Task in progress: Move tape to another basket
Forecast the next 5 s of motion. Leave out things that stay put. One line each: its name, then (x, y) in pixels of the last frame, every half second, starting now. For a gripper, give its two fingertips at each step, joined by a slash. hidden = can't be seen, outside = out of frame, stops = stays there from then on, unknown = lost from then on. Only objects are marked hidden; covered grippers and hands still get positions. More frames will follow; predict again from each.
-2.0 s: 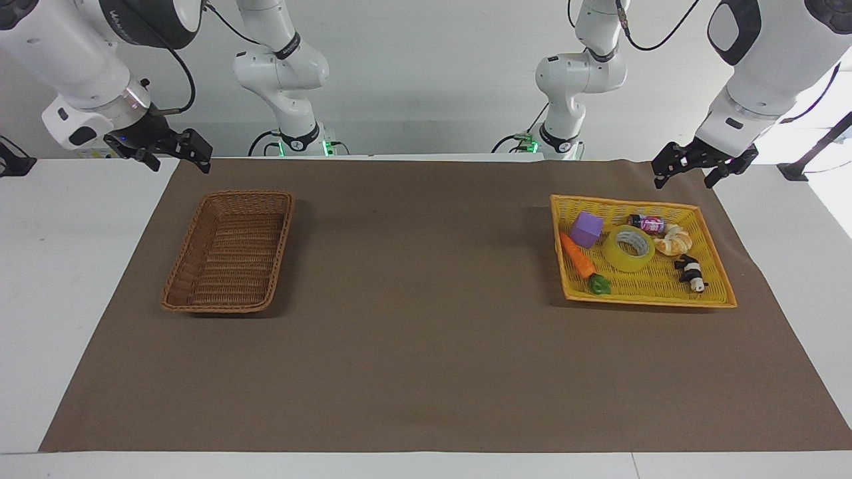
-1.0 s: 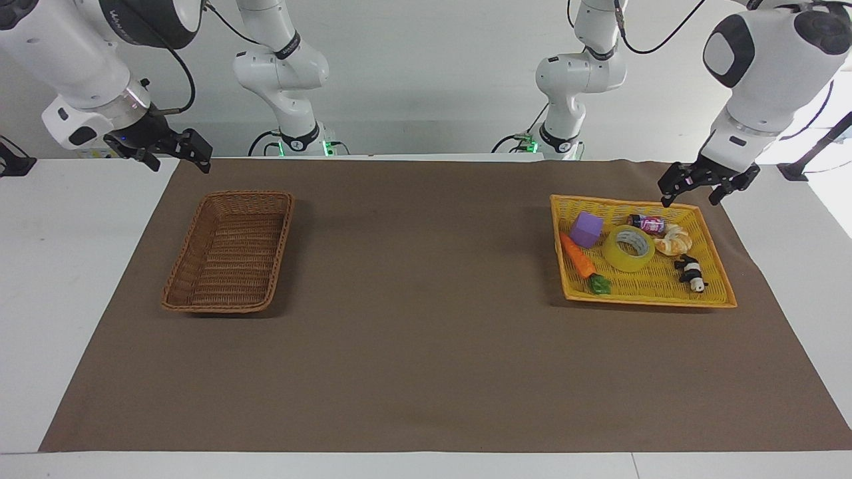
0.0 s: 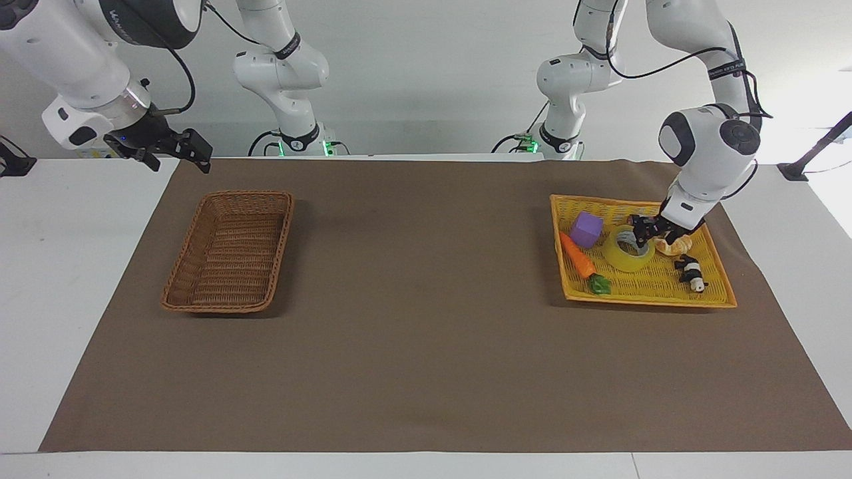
yellow tape roll: (628, 249) (628, 249) (628, 249) (628, 249) (627, 249) (613, 244) (476, 219) (452, 213) stops
robot's left gripper: (641, 246)/(670, 242) (641, 249)/(665, 246) (637, 251)/(660, 249) (630, 254)/(653, 252) (636, 254)/(644, 254) (643, 251)/(652, 252) (483, 228)/(491, 229) (465, 223)/(474, 224) stops
robot's right gripper: (159, 167)/(206, 169) (159, 167)/(206, 169) (159, 167)/(206, 169) (159, 167)/(206, 169) (159, 167)/(206, 169) (159, 167)/(206, 169) (159, 167)/(206, 169) (179, 175)/(225, 166) (285, 207)/(313, 184) (386, 221)/(403, 201) (409, 221)/(426, 201)

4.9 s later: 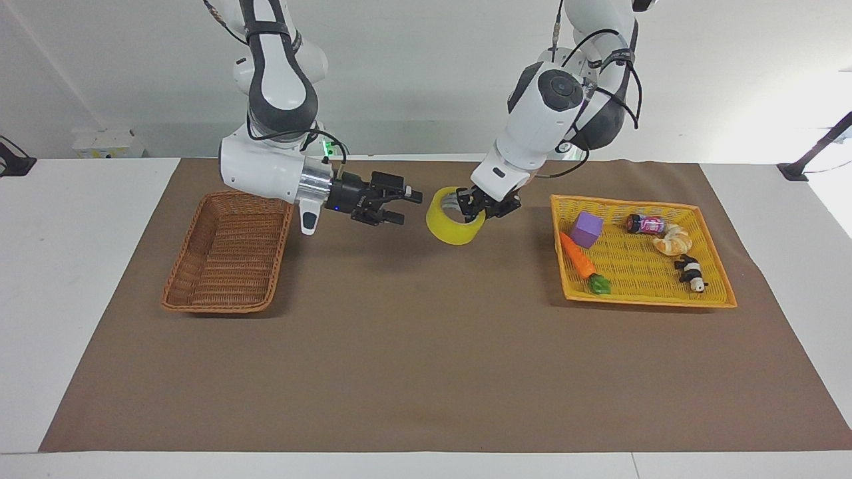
yellow tape roll: (455, 216) (455, 216) (455, 216) (455, 216) (455, 216) (456, 215) (456, 215) (455, 216) (423, 220) (315, 215) (237, 215)
robot's left gripper: (468, 224)/(477, 225) (468, 224)/(476, 225) (468, 224)/(476, 225) (468, 224)/(477, 225) (468, 224)/(477, 225) (469, 223)/(478, 223) (468, 223)/(479, 223) (522, 199)/(558, 201) (675, 202)/(721, 203) (692, 198)/(741, 199) (690, 198)/(739, 199)
robot's right gripper: (405, 219)/(422, 199) (416, 222)/(434, 200) (423, 223)/(443, 201) (424, 224)/(443, 203) (429, 222)/(448, 201) (437, 218)/(448, 206) (436, 219)/(448, 206) (435, 220)/(447, 208) (422, 222)/(433, 210) (306, 227)/(311, 214) (201, 210)/(206, 197)

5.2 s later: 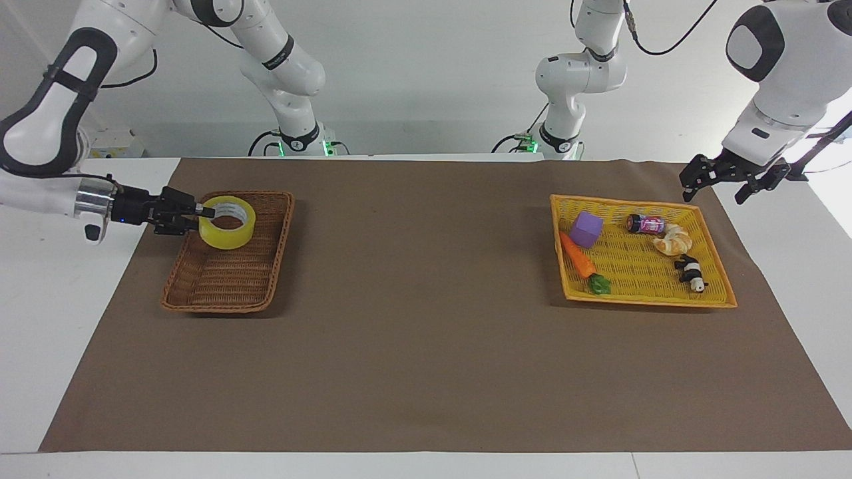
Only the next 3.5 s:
yellow tape roll: (226, 222) (240, 235) (244, 243) (233, 249) (225, 257) stops
robot's left gripper: (690, 198)/(739, 199) (687, 190)/(735, 192) (686, 176)/(734, 180) (683, 180)/(731, 184) (681, 182)/(727, 183) (674, 183)/(718, 179) stops
robot's right gripper: (209, 225)/(213, 212) (223, 241)/(230, 230) (232, 247)/(239, 236) (207, 251)/(226, 229) (172, 232)/(208, 208) (166, 185)/(214, 174) (148, 161)/(197, 158) (142, 165)/(190, 164)

